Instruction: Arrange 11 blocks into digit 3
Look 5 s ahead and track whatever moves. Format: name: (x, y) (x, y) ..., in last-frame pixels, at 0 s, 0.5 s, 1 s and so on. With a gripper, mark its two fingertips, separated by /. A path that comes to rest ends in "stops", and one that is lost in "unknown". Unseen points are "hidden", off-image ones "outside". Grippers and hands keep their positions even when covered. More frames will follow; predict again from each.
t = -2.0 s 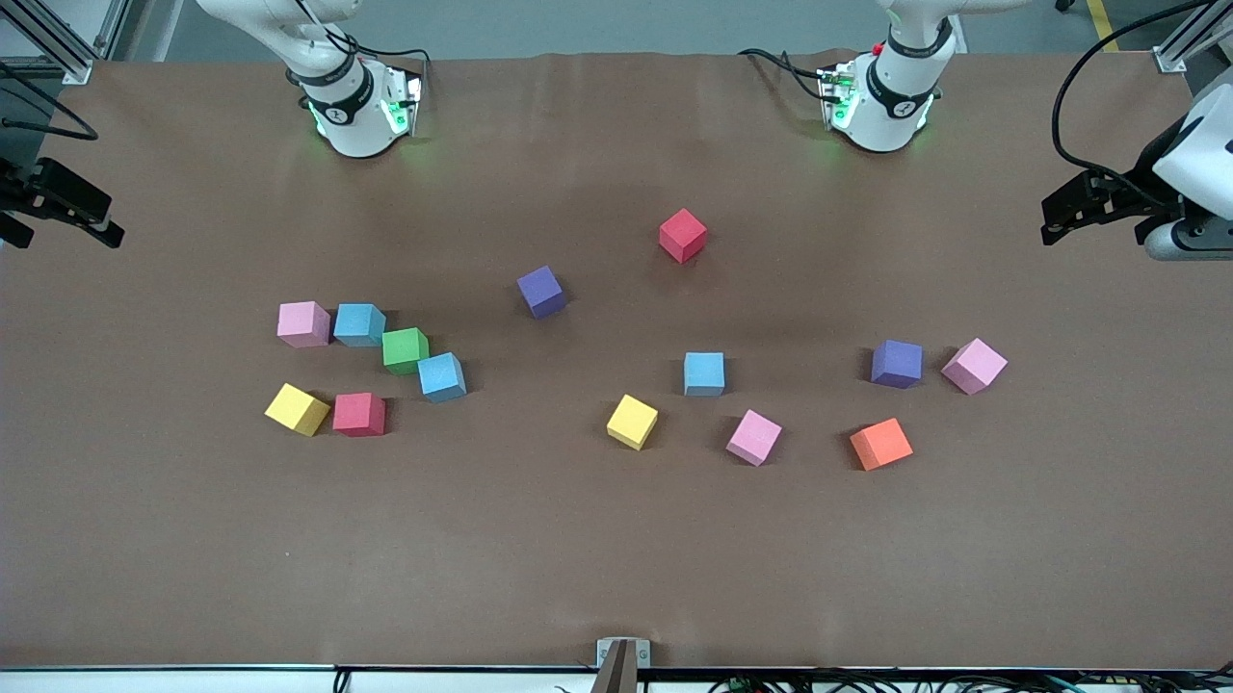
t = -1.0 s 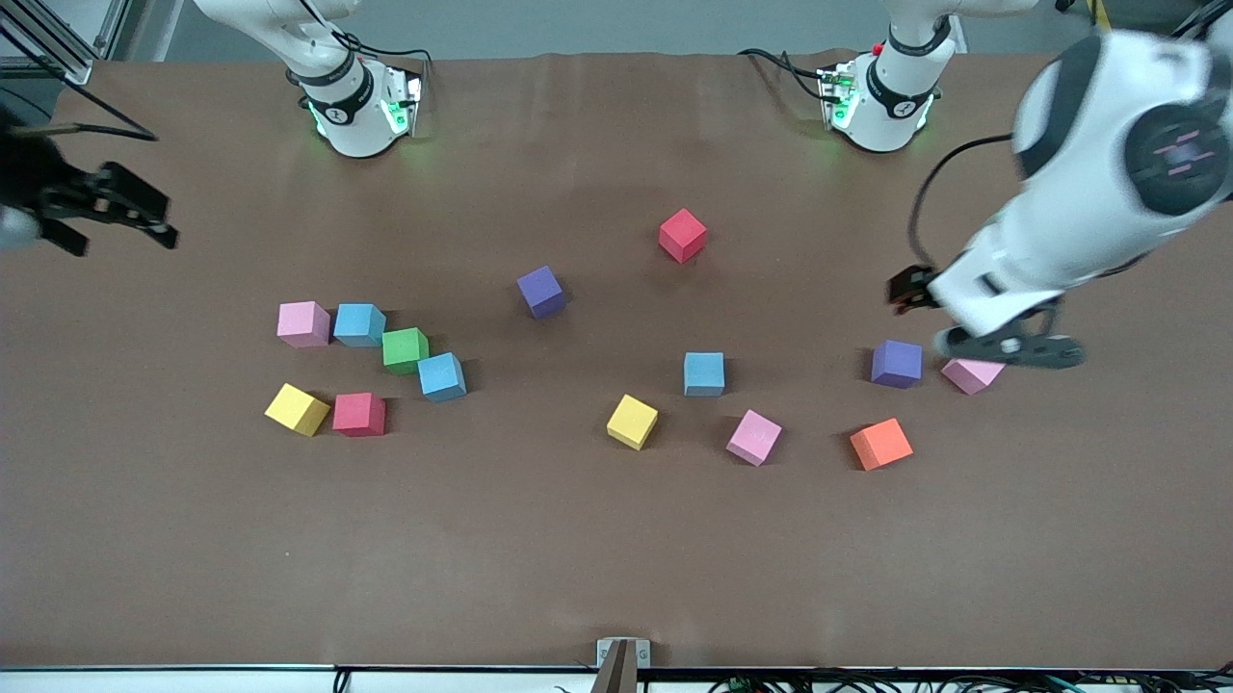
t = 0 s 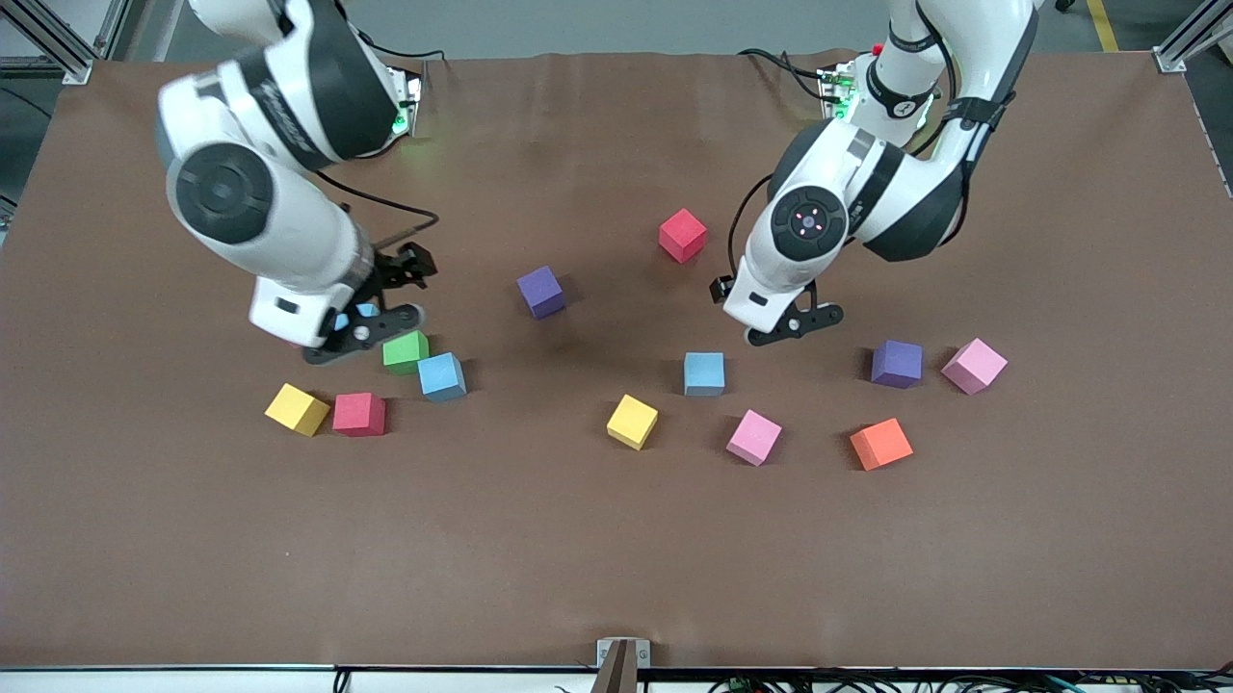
red cube: (682, 235) (682, 235) (682, 235) (682, 235) (681, 236) (675, 239) (652, 250) (636, 256) (627, 253) stops
purple cube: (541, 291) (541, 291) (541, 291) (542, 291) (543, 292) (544, 293) (546, 293) (544, 299) (523, 317) (498, 332) (492, 335)
robot's left gripper: (730, 295)/(785, 278) (713, 280)/(759, 254) (695, 269)/(734, 242) (684, 254)/(720, 228) (671, 247)/(706, 222) (662, 240)/(685, 226) (640, 250)/(664, 240) (618, 255)/(645, 249) (610, 248)/(638, 246) stops
robot's right gripper: (358, 309)/(422, 283) (444, 332)/(496, 304) (498, 304)/(540, 273) (507, 302)/(544, 268) (522, 296)/(558, 265) (520, 296)/(557, 266) (525, 295)/(553, 274) (528, 297)/(548, 277) (498, 327)/(508, 300) (478, 340)/(486, 312) (475, 341)/(482, 313)

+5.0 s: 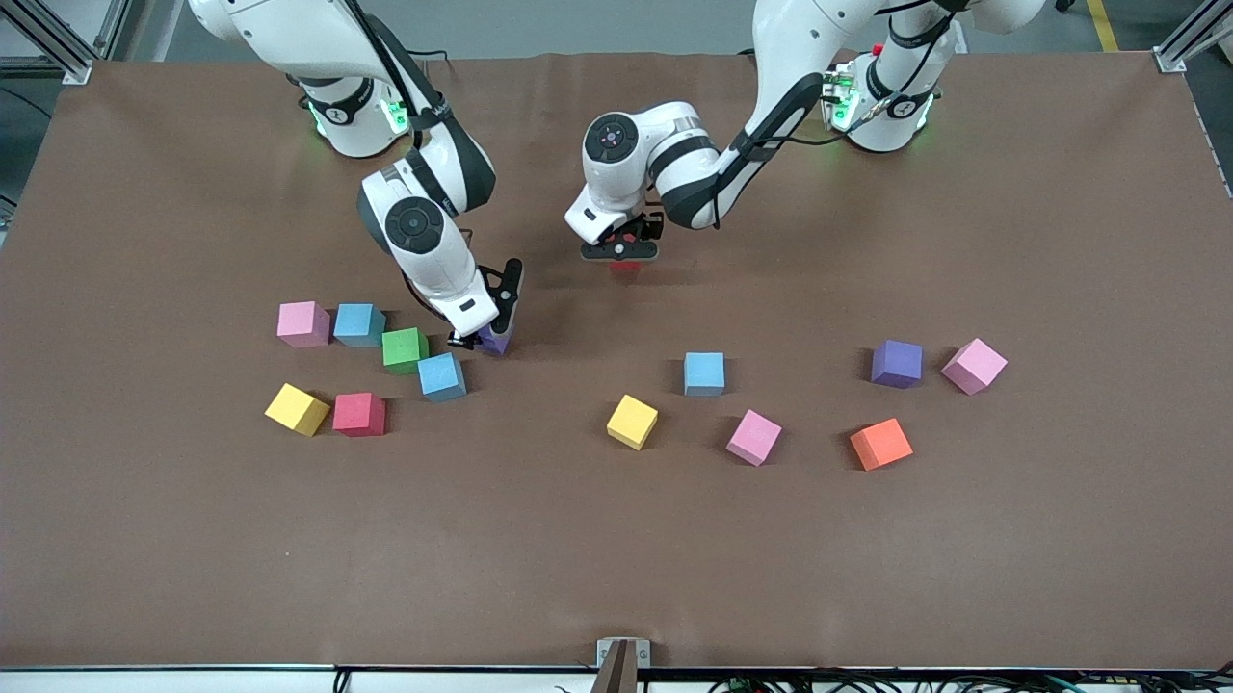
purple cube: (491, 335) (507, 315) (522, 295) (545, 268) (565, 253) (579, 249) (587, 246) stops
light blue cube: (703, 373) (703, 373) (703, 373) (703, 373) (703, 373) hidden hidden hidden hidden (680, 299) (678, 281)
robot's left gripper: (606, 243)/(641, 242) (604, 255)/(651, 250) (649, 324)/(699, 306) (699, 394)/(749, 374) (697, 388)/(749, 382) (689, 388)/(740, 384) (677, 381)/(725, 377) (685, 385)/(716, 377) (683, 348)/(708, 331) (682, 313)/(694, 286) (677, 290)/(678, 262)
robot's right gripper: (475, 341)/(482, 313) (473, 340)/(479, 312) (497, 313)/(499, 286) (539, 272)/(539, 246) (554, 263)/(554, 237) (567, 261)/(568, 235) (579, 256)/(580, 230) stops

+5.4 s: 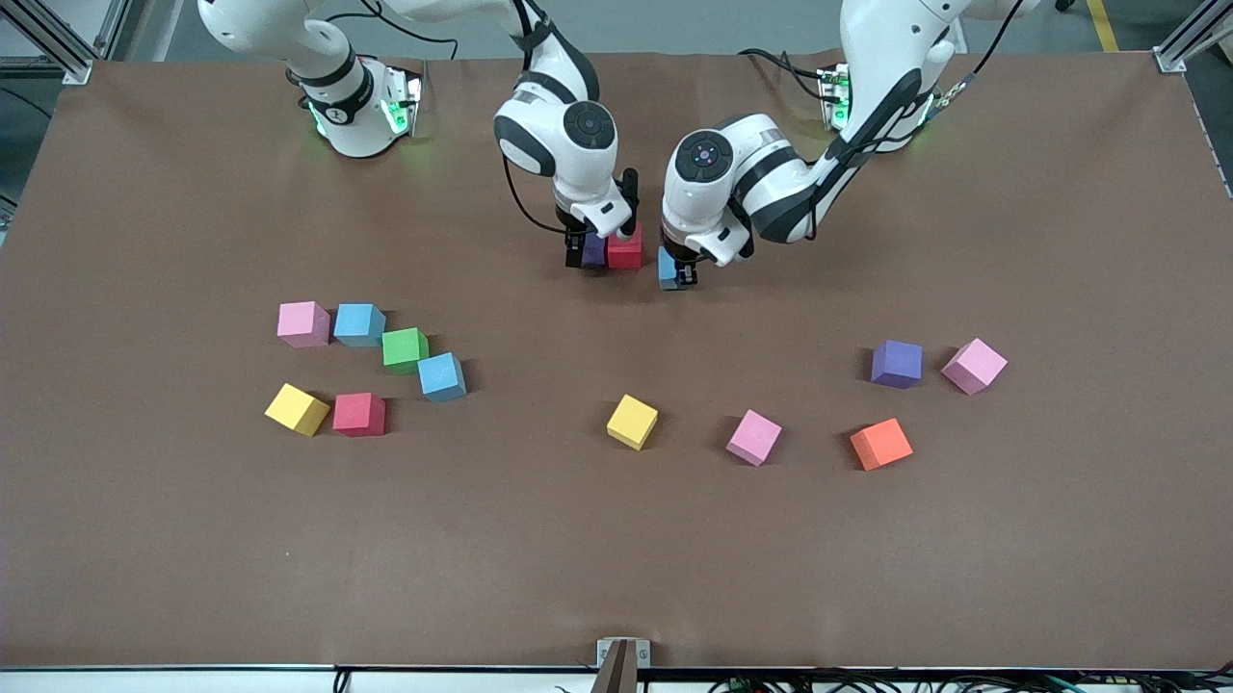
light blue cube: (676, 268) (672, 262) (668, 256) (664, 252) stops
light blue cube: (441, 377) (441, 377) (441, 377) (441, 378) (442, 379) (443, 381) (444, 384) (449, 387) (465, 383) (504, 354) (544, 326)
robot's left gripper: (681, 281)/(677, 254) (671, 275)/(668, 248) (670, 268)/(667, 241) (667, 265)/(664, 239) (664, 262)/(662, 236) (661, 261)/(659, 235) (659, 261)/(656, 235) (659, 263)/(656, 234) (659, 270)/(656, 226) (669, 269)/(665, 225) (688, 271)/(683, 225)
robot's right gripper: (571, 261)/(574, 219) (516, 282)/(528, 236) (420, 349)/(452, 303) (411, 365)/(456, 337) (402, 377)/(452, 361) (408, 383)/(457, 367) (415, 387)/(462, 369) (428, 385)/(457, 374) (447, 377)/(474, 366) (490, 351)/(518, 344) (543, 320)/(570, 317)

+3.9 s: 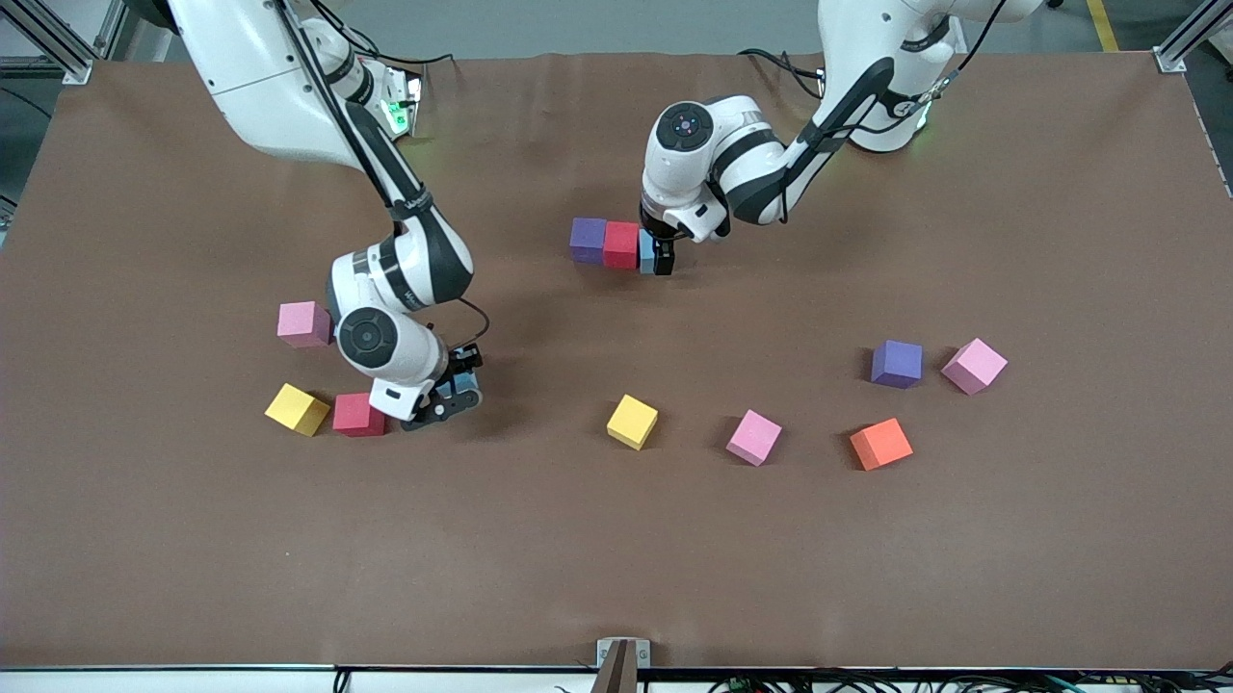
light blue cube: (459, 387) (499, 359) (538, 330) (573, 304) (584, 283) stops
robot's left gripper: (659, 269)/(655, 226) (666, 270)/(662, 226) (684, 268)/(679, 222) (700, 309)/(705, 259) (724, 381)/(744, 326) (772, 416)/(806, 365) (750, 454)/(784, 405) (694, 457)/(730, 414) (652, 465)/(677, 419) (621, 443)/(645, 398) (619, 439)/(642, 394)
robot's right gripper: (441, 380)/(469, 369) (481, 356)/(509, 348) (538, 323)/(566, 319) (562, 299)/(590, 295) (569, 285)/(596, 281) (571, 281)/(598, 277) (572, 278)/(600, 275) (567, 276)/(605, 272) (535, 292)/(585, 290) (435, 339)/(486, 327) (371, 355)/(421, 343)

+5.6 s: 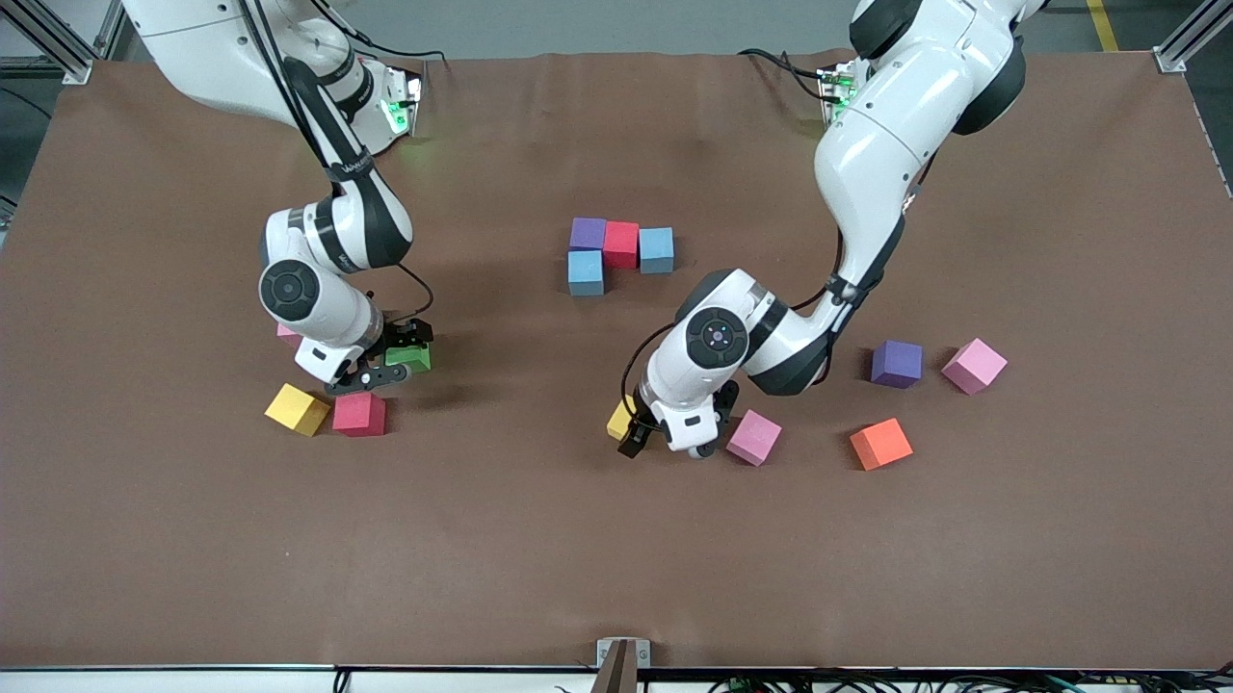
green cube: (407, 352) (408, 354) (420, 352) (465, 359) (538, 355) (572, 339) (586, 323) (586, 315) stops
yellow cube: (632, 422) (632, 422) (632, 422) (632, 422) (632, 422) (636, 436) (661, 443) (687, 432) (704, 412) (694, 404) (689, 395)
robot's left gripper: (627, 444)/(648, 399) (626, 443)/(648, 398) (628, 444)/(649, 399) (627, 444)/(648, 400) (627, 438)/(641, 409) (628, 449)/(644, 423) (662, 469)/(676, 440) (692, 449)/(696, 416) (708, 433)/(709, 399) (700, 427)/(698, 393) (693, 416)/(692, 382)
robot's right gripper: (372, 355)/(421, 344) (381, 354)/(423, 345) (399, 352)/(429, 343) (448, 358)/(480, 350) (520, 354)/(552, 348) (558, 336)/(588, 330) (570, 321)/(600, 315) (570, 316)/(599, 310) stops

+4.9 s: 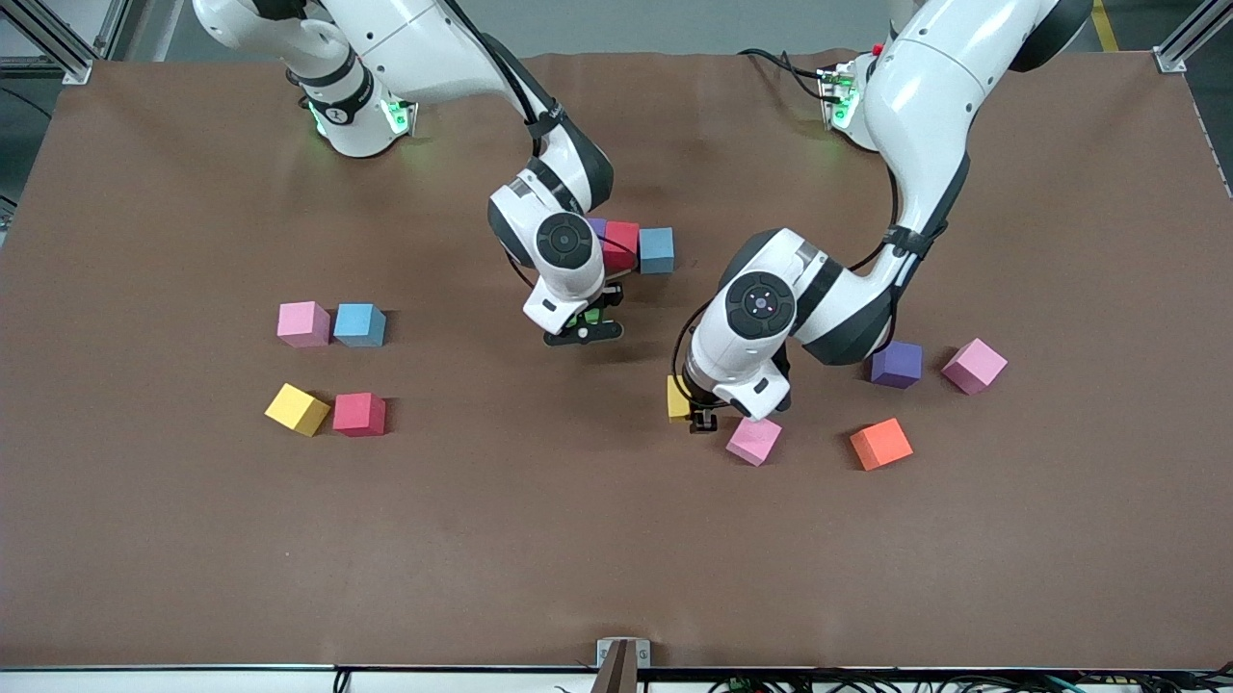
yellow cube: (688, 397) (693, 388) (692, 375) (674, 353) (656, 330) (643, 316) (636, 308) (635, 307) (631, 307) stops
red cube: (358, 414) (358, 414) (358, 414) (358, 414) (358, 414) (358, 414) (360, 414) (376, 413) (419, 409) (449, 408) (456, 410)
robot's left gripper: (692, 419)/(690, 385) (699, 408)/(697, 375) (696, 395)/(695, 363) (683, 376)/(676, 345) (660, 344)/(655, 315) (645, 332)/(642, 303) (637, 324)/(636, 296) (637, 324)/(636, 297) (631, 325)/(631, 297) stops
robot's right gripper: (569, 311)/(599, 307) (564, 311)/(602, 306) (528, 323)/(580, 321) (402, 387)/(457, 378) (315, 419)/(369, 409) (323, 419)/(373, 411) (337, 412)/(374, 406) (355, 408)/(387, 402) (404, 401)/(435, 397) (437, 399)/(469, 396) (442, 404)/(473, 400)

